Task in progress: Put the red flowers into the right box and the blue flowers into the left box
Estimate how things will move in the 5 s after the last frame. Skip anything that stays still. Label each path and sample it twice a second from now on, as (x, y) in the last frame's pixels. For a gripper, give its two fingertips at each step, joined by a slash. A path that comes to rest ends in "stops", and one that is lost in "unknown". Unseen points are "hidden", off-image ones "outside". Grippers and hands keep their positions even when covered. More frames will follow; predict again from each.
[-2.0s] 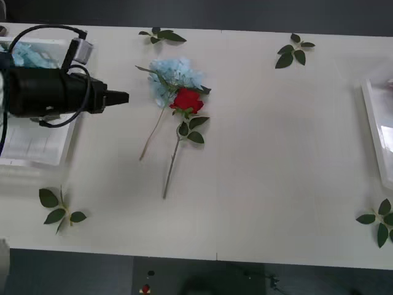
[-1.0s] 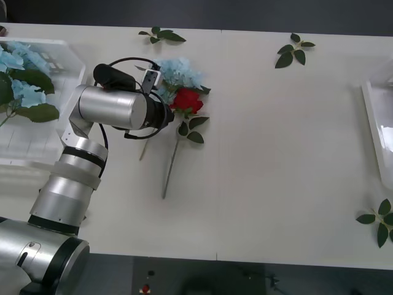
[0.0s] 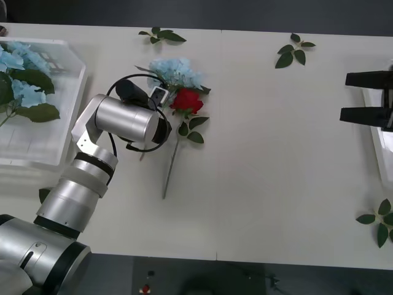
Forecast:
blue hydrangea flower: (170, 92) (154, 98) (132, 112) (132, 114) (132, 114) (136, 113) (131, 94) (113, 66) hidden hidden hidden
red rose: (185, 125) (183, 127) (174, 140) (174, 140) (174, 140) (177, 140) stops
robot's left gripper: (158, 128)/(155, 127) (146, 136)/(146, 136) (123, 155)/(122, 155) (135, 154)/(110, 142) (145, 135)/(118, 126) (142, 132)/(132, 128) (149, 111)/(148, 111) (48, 64)/(47, 64) outside outside (109, 96)/(75, 84)
robot's right gripper: (343, 110)/(347, 80) (297, 134)/(300, 102) (277, 134)/(282, 103) stops

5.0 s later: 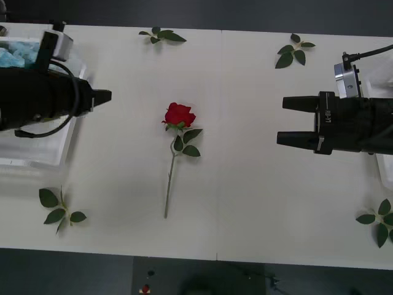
red rose: (179, 141) (179, 141) (180, 140) (183, 132) (170, 107) (139, 72) (157, 47) (211, 32) (247, 26) (256, 37) (261, 47)
robot's left gripper: (109, 96)/(75, 84) (165, 137)/(137, 124) (186, 151)/(159, 137) (185, 145)/(176, 140) (177, 114)/(176, 114) (140, 77)/(140, 77) (154, 54)/(154, 54) (219, 40)/(219, 40) (251, 31)/(251, 31) (256, 50)/(256, 50) (259, 57)/(259, 57)
robot's right gripper: (277, 134)/(282, 103) (277, 134)/(282, 103) (277, 134)/(282, 103) (277, 134)/(282, 103) (277, 134)/(282, 103) (277, 134)/(282, 103) (289, 141)/(293, 110) (272, 167)/(273, 144) (240, 154)/(246, 135) (221, 154)/(228, 140) (212, 137)/(219, 126)

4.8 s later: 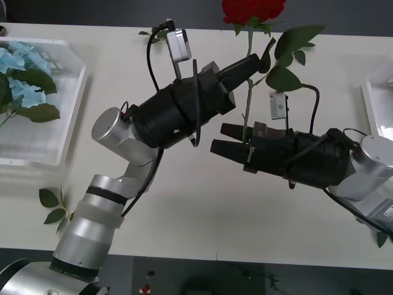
red rose: (261, 47) (261, 47) (269, 45) (300, 48) hidden hidden hidden hidden hidden hidden hidden
robot's left gripper: (259, 57)/(259, 57) (259, 57)/(259, 57) (260, 57)/(257, 55) (178, 68)/(181, 65) (110, 65)/(103, 64) (169, 63)/(160, 64) (164, 95)/(160, 83) (169, 131)/(167, 109) (174, 142)/(171, 122) (175, 139)/(172, 119) (178, 146)/(174, 126)
robot's right gripper: (211, 143)/(220, 128) (216, 133)/(218, 130) (217, 130)/(217, 129) (276, 108)/(276, 108) outside outside outside outside (380, 106)/(388, 90) (344, 115)/(342, 90) (334, 133)/(322, 98)

